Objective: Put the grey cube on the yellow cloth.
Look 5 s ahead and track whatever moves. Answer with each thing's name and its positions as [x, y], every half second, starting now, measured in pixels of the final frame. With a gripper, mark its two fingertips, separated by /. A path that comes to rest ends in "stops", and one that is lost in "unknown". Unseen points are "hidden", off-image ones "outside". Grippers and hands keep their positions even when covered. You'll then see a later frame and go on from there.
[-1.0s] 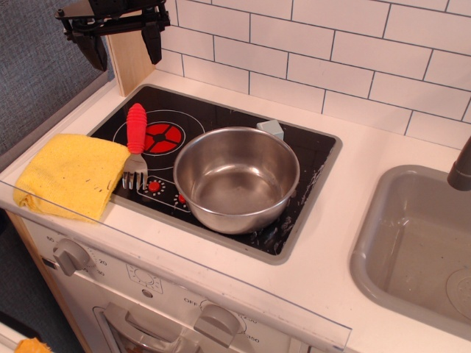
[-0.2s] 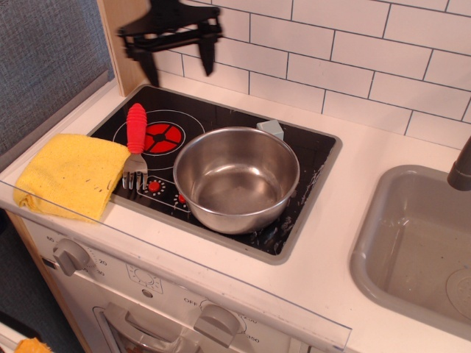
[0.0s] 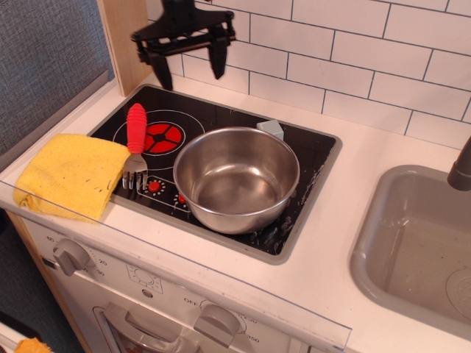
grey cube: [270, 132] [270, 132] [270, 132] [270, 132] [270, 131] [250, 108] [214, 65] [141, 65] [82, 96] [76, 136] [74, 150]
black robot gripper: [169, 90]/[219, 79] [218, 114]/[268, 106] [252, 131]/[301, 124] [253, 145]/[294, 141] [254, 145]/[287, 143] [236, 123]/[266, 119] [199, 80]/[231, 76] [125, 81]/[161, 77] [67, 113]/[103, 110] [61, 150]/[96, 149] [59, 163]/[91, 163]

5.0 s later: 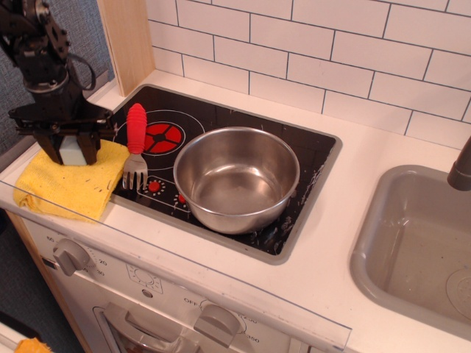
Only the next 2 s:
black robot gripper: [59, 163]/[91, 163] [59, 160]/[104, 162] [63, 140]/[116, 143] [52, 88]/[106, 91] [48, 71]/[102, 75]

